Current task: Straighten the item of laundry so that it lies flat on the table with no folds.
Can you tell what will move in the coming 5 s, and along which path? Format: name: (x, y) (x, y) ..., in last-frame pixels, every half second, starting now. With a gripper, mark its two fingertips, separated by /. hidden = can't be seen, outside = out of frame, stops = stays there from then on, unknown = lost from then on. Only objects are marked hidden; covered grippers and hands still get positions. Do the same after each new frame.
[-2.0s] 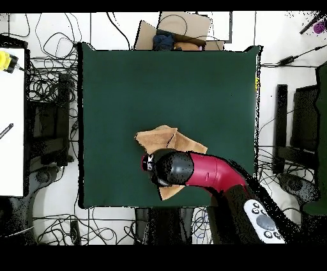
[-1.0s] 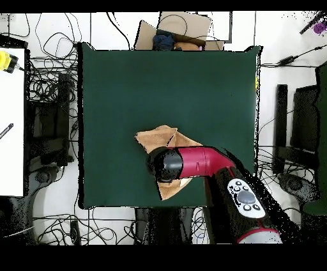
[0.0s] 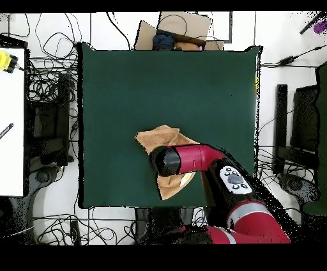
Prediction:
gripper: (158, 155)/(167, 152) (157, 155)/(166, 153) (161, 150)/(161, 150) (161, 149)/(161, 149) (160, 144)/(166, 142) (159, 143)/(169, 141) (159, 148)/(169, 146) (163, 150)/(172, 148) (165, 149)/(170, 148) (168, 148)/(168, 148) (167, 147)/(167, 147)

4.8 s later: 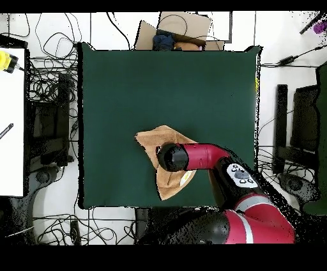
gripper: (167, 148)/(167, 148) (165, 144)/(165, 144) (167, 144)/(167, 144) (166, 144)/(176, 142) (171, 147)/(182, 146) (165, 150)/(174, 148) (156, 145)/(165, 143) (158, 148)/(167, 146) (161, 149)/(170, 148) (163, 146)/(173, 145) (163, 144)/(173, 142)

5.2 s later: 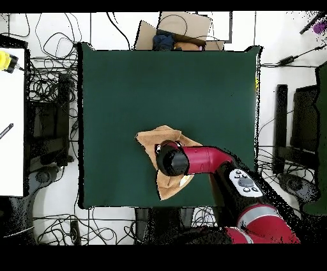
gripper: (162, 144)/(171, 142) (161, 145)/(170, 143) (159, 142)/(168, 139) (163, 140)/(172, 137) (172, 142)/(181, 140) (178, 140)/(188, 139) (180, 138)/(190, 139) (181, 144)/(190, 147) (178, 156)/(187, 159) (172, 167)/(181, 170) (168, 157)/(176, 160)

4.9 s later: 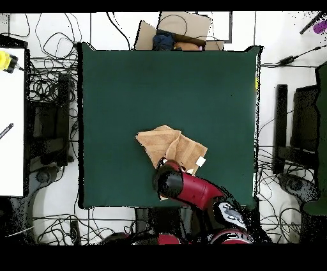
tan towel: (173, 156) (173, 156) (172, 156) (172, 156) (171, 156) (166, 157) (162, 157) (161, 157) (164, 158) (169, 159) (173, 165)
gripper: (168, 159)/(177, 163) (165, 154)/(174, 158) (162, 159)/(171, 162) (165, 159)/(165, 160) (164, 160)/(165, 160) (153, 159)/(153, 159) (147, 157)/(147, 157) (146, 158)/(146, 158) (153, 161)/(153, 161) (167, 159)/(167, 159) (168, 167)/(169, 167)

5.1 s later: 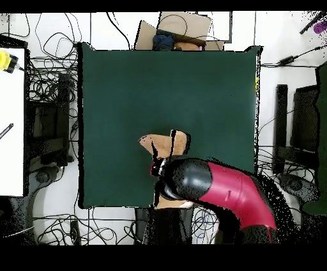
tan towel: (174, 167) (193, 157) (210, 149) (212, 140) (213, 128) (215, 127) (216, 127) (210, 118) (188, 116) (170, 125) (168, 128)
gripper: (173, 170)/(173, 170) (194, 160)/(194, 160) (208, 149)/(208, 150) (210, 138)/(210, 138) (212, 126)/(212, 126) (216, 127)/(216, 127) (216, 126)/(216, 126) (203, 113)/(203, 113) (167, 120)/(167, 120) (155, 135)/(155, 135) (155, 135)/(155, 135)

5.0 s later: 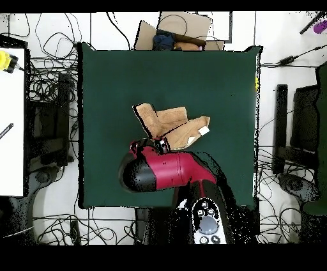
tan towel: (168, 128) (171, 127) (171, 128) (170, 128) (167, 130) (159, 134) stops
gripper: (155, 136)/(155, 136) (160, 135)/(160, 135) (160, 139)/(165, 138) (160, 140)/(170, 139) (158, 140)/(168, 139) (158, 151)/(169, 151) (170, 150)/(181, 151) (180, 137)/(191, 139) (181, 129)/(190, 130) (177, 132)/(186, 133) (181, 131)/(181, 131)

